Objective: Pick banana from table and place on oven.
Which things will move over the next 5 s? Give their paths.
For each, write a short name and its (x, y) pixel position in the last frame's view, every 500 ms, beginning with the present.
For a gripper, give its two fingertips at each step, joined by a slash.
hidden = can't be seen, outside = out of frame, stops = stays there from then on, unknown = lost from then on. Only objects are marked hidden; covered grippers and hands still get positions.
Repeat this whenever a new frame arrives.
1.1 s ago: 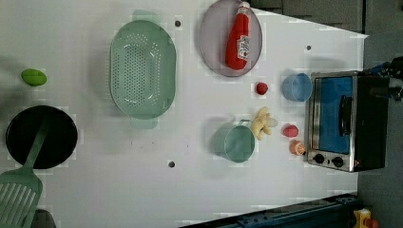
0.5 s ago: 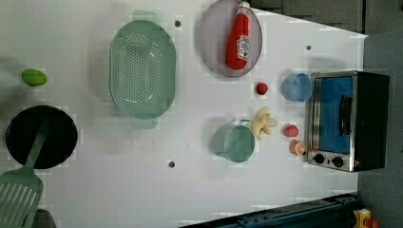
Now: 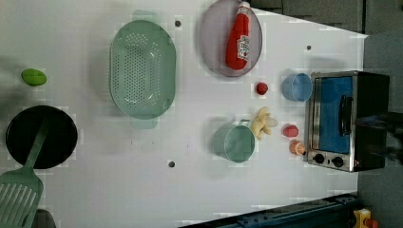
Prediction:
peeled yellow toy banana: (263, 123) (263, 123) (263, 123) (263, 121) (264, 118) (265, 114) (302, 109) (345, 105) (387, 100) (392, 107) (388, 116)
black robot gripper: (353, 122)/(364, 149) (290, 118)/(306, 138) (271, 111)/(287, 130) (261, 112)/(275, 129) (258, 114)/(270, 126) (255, 115)/(264, 124) (292, 111)/(301, 119) (334, 106)/(342, 114) (377, 102)/(384, 109) (381, 108)/(389, 114) (378, 118)/(387, 122)

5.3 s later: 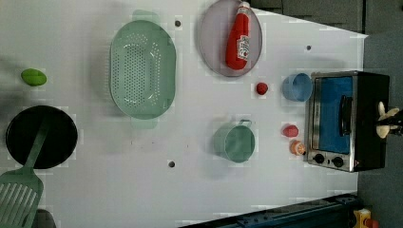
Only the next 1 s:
peeled yellow toy banana: (387, 121) (378, 122) (376, 122)
black robot gripper: (376, 123)/(385, 127) (380, 113)/(394, 127) outside

